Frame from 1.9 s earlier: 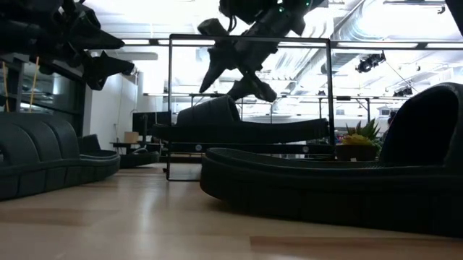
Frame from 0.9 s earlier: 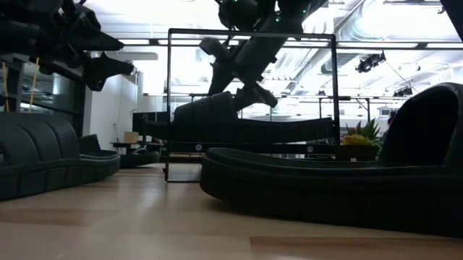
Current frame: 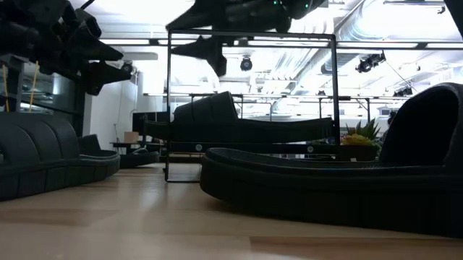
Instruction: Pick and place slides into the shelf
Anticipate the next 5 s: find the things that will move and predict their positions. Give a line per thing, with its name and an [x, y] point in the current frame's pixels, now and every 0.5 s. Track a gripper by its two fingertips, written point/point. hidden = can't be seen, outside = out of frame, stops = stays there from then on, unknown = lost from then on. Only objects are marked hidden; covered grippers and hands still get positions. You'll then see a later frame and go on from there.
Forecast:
robot's left gripper: [131, 76]/[123, 59] [122, 67]/[115, 52] [119, 68]/[114, 53] [125, 55]/[120, 38] [127, 50]/[121, 32] stops
robot's right gripper: [168, 30]/[171, 51] outside/[168, 4] outside outside outside outside outside outside/[304, 16] outside/[365, 42] [398, 19]/[352, 67] [451, 65]/[383, 106]

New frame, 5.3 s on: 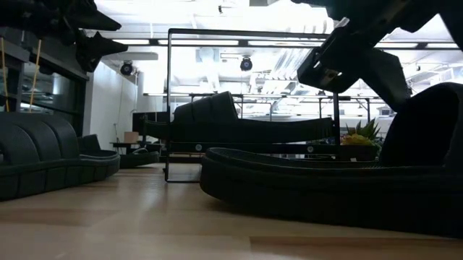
black slide sandal: [354, 170] [371, 174] [388, 178] [402, 177] [412, 168] [418, 165] [412, 140] [385, 43] [354, 11] [233, 3] [158, 0]
robot's right gripper: outside/[413, 107] outside/[448, 107] outside outside outside outside outside outside outside outside outside

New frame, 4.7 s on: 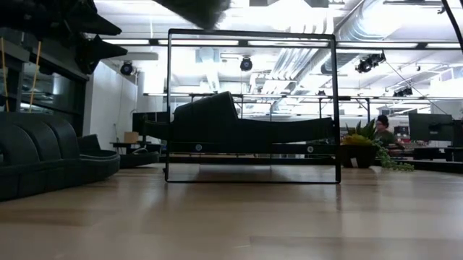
black slide sandal: [184, 0] [141, 0] [145, 2] [160, 3] [175, 3] [190, 4] [185, 8] [180, 12] [178, 15] [180, 18] [178, 40]
robot's left gripper: [127, 52]/[122, 35] [127, 53]/[122, 36] [127, 52]/[122, 36] [125, 56]/[118, 42] [127, 42]/[120, 22] [144, 40]/[137, 19] [154, 32]/[149, 12] [156, 34]/[152, 17] [155, 33]/[154, 31] [152, 41]/[151, 39] [155, 55]/[155, 52]

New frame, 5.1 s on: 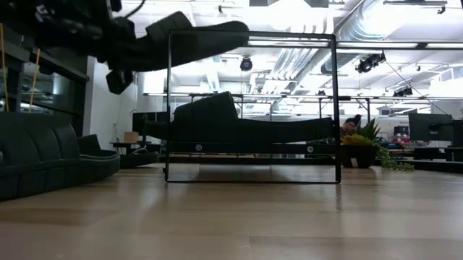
black slide sandal: [177, 45] [200, 70] [216, 99] [232, 110] [242, 111] [241, 117] [241, 123] [242, 125] [238, 122] [226, 112] [228, 129]
black slide sandal: [237, 123] [237, 123] [237, 123] [241, 122] stops
black metal shelf rack: [252, 108] [252, 108] [252, 108] [259, 105] [266, 102] stops
robot's left gripper: [156, 60]/[156, 57] [173, 81]/[173, 78] [188, 108]/[189, 105] [191, 126]/[191, 123] [197, 123]/[197, 119] [195, 126]/[195, 122] [191, 132]/[193, 122] [176, 151]/[181, 126] [170, 156]/[175, 131] [152, 166]/[155, 145] [156, 124]/[158, 102]
robot's right gripper: outside outside outside outside outside outside outside outside outside [251, 7]/[253, 11] [230, 36]/[236, 41]

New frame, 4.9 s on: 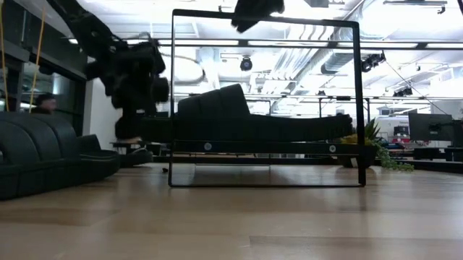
black slide sandal: [228, 129] [228, 129] [228, 129] [228, 129] [228, 127] [228, 127] [228, 127] [228, 127] [230, 127] [234, 126] [238, 125]
robot's left gripper: [152, 139]/[155, 117] [161, 68]/[159, 46] [147, 40]/[141, 17] [140, 58]/[138, 40] [139, 62]/[140, 47] stops
robot's right gripper: [234, 26]/[239, 31] [210, 74]/[217, 79] [207, 111]/[213, 112] [229, 125]/[233, 126] [221, 122]/[226, 121] [185, 99]/[192, 102] [178, 98]/[184, 103] [179, 109]/[186, 113] [208, 111]/[214, 114] [186, 95]/[193, 100] [194, 114]/[200, 117]

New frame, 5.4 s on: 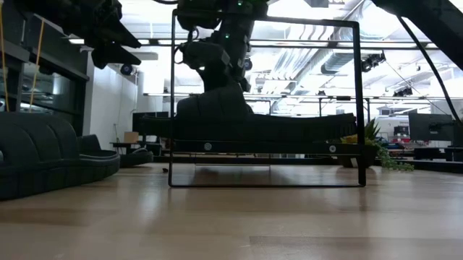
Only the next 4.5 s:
black slide sandal: [240, 125] [240, 125] [240, 125] [245, 125] [250, 125] stops
black slide sandal: [245, 120] [245, 120] [245, 120] [251, 120] [258, 120] stops
black metal shelf rack: [266, 102] [266, 102] [266, 102] [274, 102] [281, 102] stops
robot's left gripper: [140, 62]/[141, 48] [139, 59]/[137, 42] [140, 45]/[131, 23] [140, 46]/[132, 25] [141, 46]/[133, 26] stops
robot's right gripper: [210, 118]/[216, 120] [153, 85]/[160, 91] [103, 18]/[110, 37] [68, 15]/[82, 29] [23, 72]/[42, 73] outside/[3, 39] outside outside outside outside/[11, 109]

